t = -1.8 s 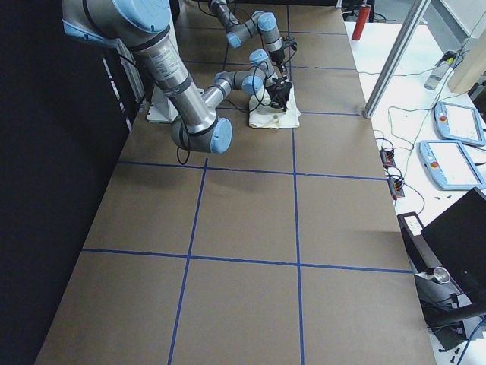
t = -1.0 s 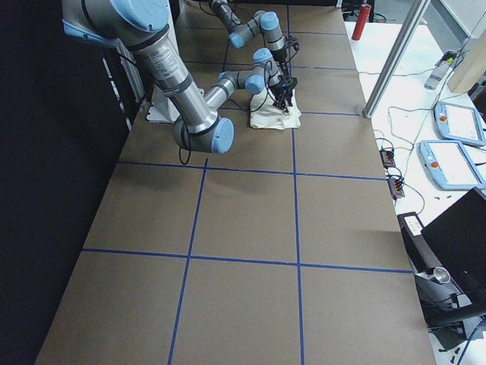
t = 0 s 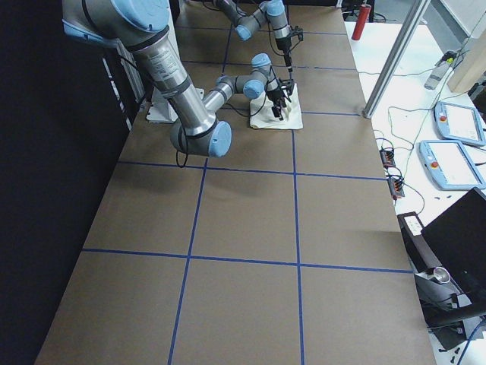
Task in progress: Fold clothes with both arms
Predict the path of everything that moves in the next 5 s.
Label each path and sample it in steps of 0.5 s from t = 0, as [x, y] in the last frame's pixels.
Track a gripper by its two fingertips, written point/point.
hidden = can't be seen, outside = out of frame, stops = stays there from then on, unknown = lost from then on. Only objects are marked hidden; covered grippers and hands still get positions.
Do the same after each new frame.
robot's left gripper: [291, 64]/[291, 72] [291, 64]/[291, 71] [291, 64]/[291, 71] [291, 63]/[291, 71] [290, 63]/[291, 70] [290, 63]/[290, 70] [287, 66]/[287, 73] [277, 76]/[276, 81] [269, 84]/[269, 88] [270, 87]/[270, 89] [272, 86]/[272, 86]
robot's right gripper: [285, 108]/[282, 120] [301, 114]/[297, 126] [300, 107]/[294, 116] [295, 110]/[290, 117] [295, 112]/[292, 115] [299, 113]/[299, 114] [303, 111]/[301, 114] [305, 101]/[299, 113] stops

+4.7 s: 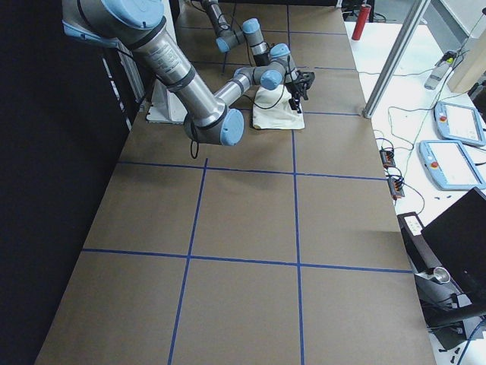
robot's left gripper: [271, 87]/[271, 87] [271, 85]/[271, 85] [268, 83]/[268, 83] [263, 83]/[263, 83] [256, 83]/[256, 83] [250, 81]/[248, 81] [249, 80]/[248, 80] [251, 84]/[251, 84] [251, 85]/[252, 87] [252, 86]/[252, 87] [256, 74]/[256, 77]

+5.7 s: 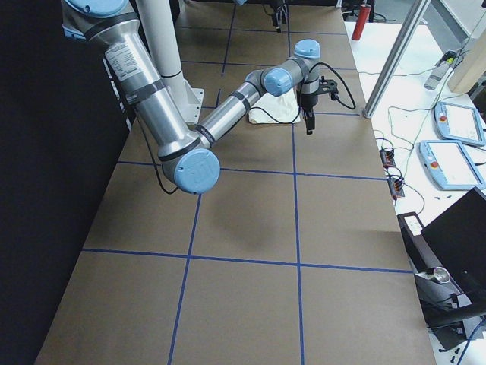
robot's left gripper: [285, 26]/[280, 34] outside/[293, 2] outside outside stops
robot's right gripper: [305, 119]/[309, 134] [303, 165]/[312, 185] [268, 223]/[270, 248] [259, 238]/[258, 265] stops

